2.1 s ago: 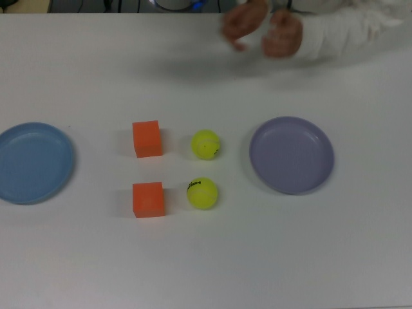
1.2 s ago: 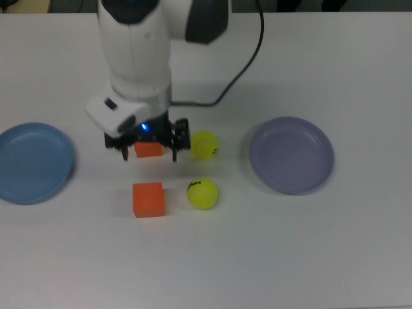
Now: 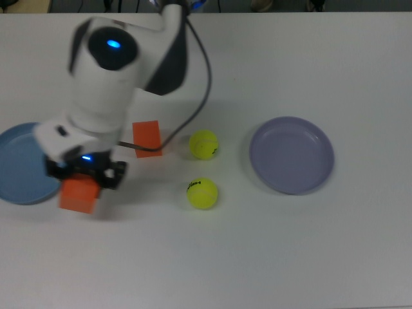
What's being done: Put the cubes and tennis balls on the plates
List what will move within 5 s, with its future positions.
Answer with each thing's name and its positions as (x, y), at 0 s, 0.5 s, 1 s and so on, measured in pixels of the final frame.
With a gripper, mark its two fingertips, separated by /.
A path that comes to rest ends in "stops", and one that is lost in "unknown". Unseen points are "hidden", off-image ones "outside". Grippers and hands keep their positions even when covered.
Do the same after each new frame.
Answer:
orange cube: (80, 192) (6, 171) (13, 173) stops
orange cube: (147, 139) (147, 139) (147, 139) (147, 139) (145, 141) (111, 148) (28, 141) (33, 143) stops
yellow tennis ball: (202, 193) (202, 193) (202, 193) (202, 193) (202, 193) (202, 193) (202, 193) (202, 193) (202, 193) (201, 195) (226, 184)
gripper: (46, 183)/(77, 191) outside/(10, 168) outside/(36, 148) (101, 111)/(142, 111) (117, 132)/(154, 132) (85, 140)/(112, 144) (5, 133)/(40, 142) (31, 142)/(75, 150) (151, 165)/(193, 164) (164, 195)/(199, 193) (188, 199)/(214, 197)

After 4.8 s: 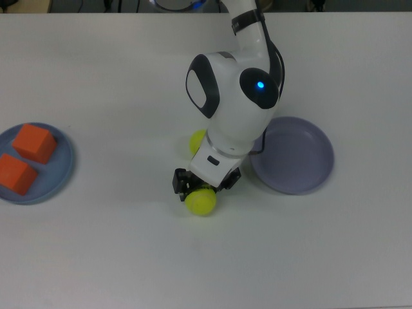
yellow tennis ball: (200, 200) (273, 156) (274, 143) (274, 133) stops
yellow tennis ball: (203, 145) (203, 145) (203, 145) (203, 145) (203, 145) (200, 146) (249, 153) (287, 155) (300, 169) (303, 174) (303, 175)
gripper: (173, 199)/(198, 197) (241, 159)/(268, 155) (255, 132)/(289, 130) (198, 123)/(235, 124) (176, 132)/(210, 132) (176, 151)/(202, 151) (236, 163)/(263, 159) (253, 157)/(291, 154) (183, 85)/(230, 85) (60, 27)/(111, 35) (43, 23)/(93, 32)

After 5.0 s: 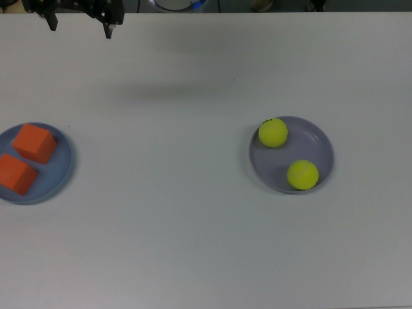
gripper: (44, 23)/(94, 32) (22, 7)/(73, 19) outside/(39, 1) outside outside outside outside outside stops

